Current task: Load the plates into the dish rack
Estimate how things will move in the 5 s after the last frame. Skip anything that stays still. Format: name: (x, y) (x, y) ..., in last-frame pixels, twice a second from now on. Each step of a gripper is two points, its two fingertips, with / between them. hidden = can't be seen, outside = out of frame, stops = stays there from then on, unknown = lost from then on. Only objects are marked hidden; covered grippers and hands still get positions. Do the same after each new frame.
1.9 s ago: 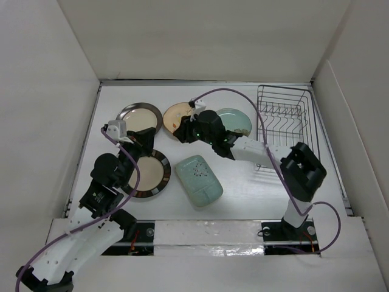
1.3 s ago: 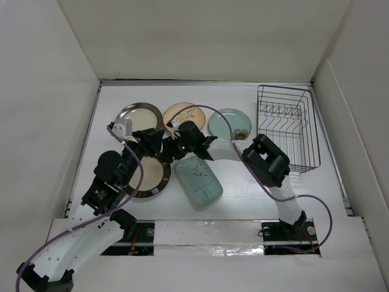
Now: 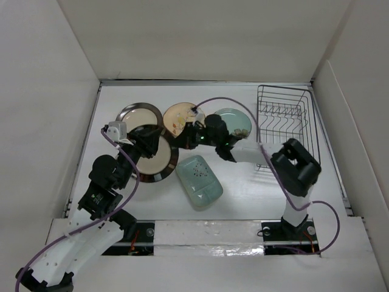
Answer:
cream plate with dark striped rim: (151, 153) (265, 114) (317, 101) (320, 99) (314, 105) (307, 112) stops
robot's left gripper: (151, 128)/(160, 129) (153, 128)/(161, 130) (162, 131)/(169, 133) (167, 133)/(175, 135) (166, 133)/(174, 135) (167, 133)/(175, 135) (167, 133)/(175, 135) (168, 133)/(170, 133) stops
robot's right gripper: (170, 143)/(170, 143) (293, 99)/(293, 99) (332, 120)/(332, 120) (335, 100)/(335, 100) (334, 99)/(334, 99) (324, 105)/(324, 105) (318, 102)/(327, 104) (276, 90)/(276, 90) (202, 156)/(209, 154) (206, 175)/(211, 174) (203, 175)/(203, 175)

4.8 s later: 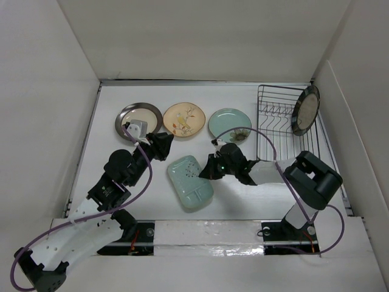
pale green rectangular plate: (190, 182) (224, 155) (263, 123) (294, 98) (295, 101) (295, 105) (294, 109) (294, 114) (295, 116) stops
robot's right gripper: (200, 175)/(200, 175) (223, 134)/(223, 134) (312, 91)/(312, 91) (308, 89)/(308, 89) (316, 93)/(316, 93) (312, 97)/(312, 97) (308, 100)/(308, 100) (302, 108)/(302, 108) (297, 103)/(309, 102) (214, 110)/(214, 110) (190, 139)/(196, 145)

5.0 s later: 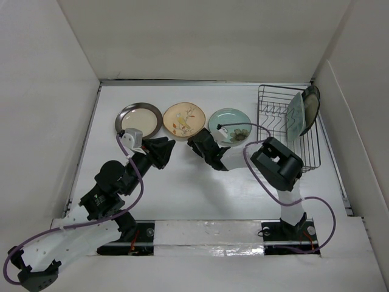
tan plate with bird design: (184, 119) (184, 119) (184, 119) (185, 119) (195, 120) (287, 82) (291, 91) (289, 100) (290, 102) (291, 105) (290, 109)
robot's right gripper: (190, 139)/(196, 145) (189, 132)/(192, 138) (193, 131)/(194, 134) (194, 132)/(194, 132) (208, 128)/(208, 128) (294, 93)/(295, 93) (310, 97)/(310, 97) (303, 99)/(303, 99) (308, 99)/(308, 99) (305, 105)/(305, 105) (294, 108)/(304, 110)

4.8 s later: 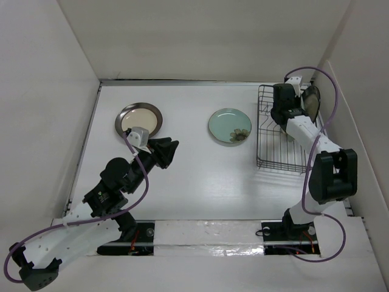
cream plate with metallic gray rim: (139, 121) (139, 121) (139, 121) (139, 123) (140, 124) (178, 102) (251, 86) (288, 91) (285, 99) (279, 105) (278, 106)
robot's right gripper: (299, 111)/(299, 111) (287, 97)/(303, 100) (189, 106)/(199, 106) (156, 123)/(166, 127) (151, 125)/(151, 125) (179, 119)/(179, 119) (290, 84)/(290, 84) (302, 94)/(302, 94) (298, 98)/(298, 98) (291, 103)/(291, 103) (282, 106)/(286, 107)

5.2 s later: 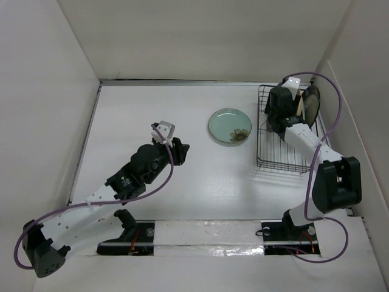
round teal plate with flower: (230, 125) (230, 125) (230, 125) (230, 125) (231, 125) (220, 128) (203, 122) (202, 126) (207, 138) (207, 135) (227, 118)
robot's left gripper: (180, 142)/(188, 144) (185, 138)/(196, 140) (196, 134)/(208, 132) (207, 133)/(216, 129) (211, 132)/(219, 129) (210, 131)/(212, 130) (177, 119)/(179, 118) (180, 125)/(181, 124) (185, 129)/(186, 129) (176, 127)/(185, 127) (157, 122)/(174, 125)
robot's right gripper: (275, 105)/(289, 109) (287, 99)/(295, 102) (283, 109)/(288, 111) (282, 111)/(286, 112) (283, 111)/(288, 112) (281, 111)/(287, 113) (248, 118)/(264, 117) (222, 128)/(233, 121) (214, 133)/(222, 128) (213, 136)/(214, 136) (245, 111)/(246, 111)

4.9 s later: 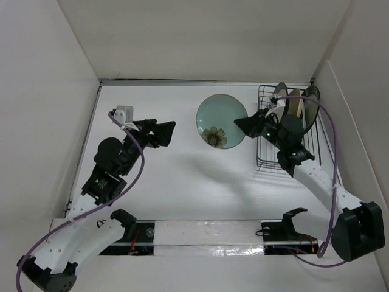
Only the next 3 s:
round teal plate with flower: (222, 121) (261, 96) (269, 95) (266, 102) (265, 104) stops
robot's left gripper: (156, 119)/(174, 121) (162, 130)/(179, 133) stops
robot's right gripper: (236, 119)/(237, 119) (279, 89)/(281, 89) (277, 94)/(279, 94) (273, 101)/(275, 101) (271, 102)/(272, 103) (264, 98)/(279, 100) (267, 87)/(286, 92)

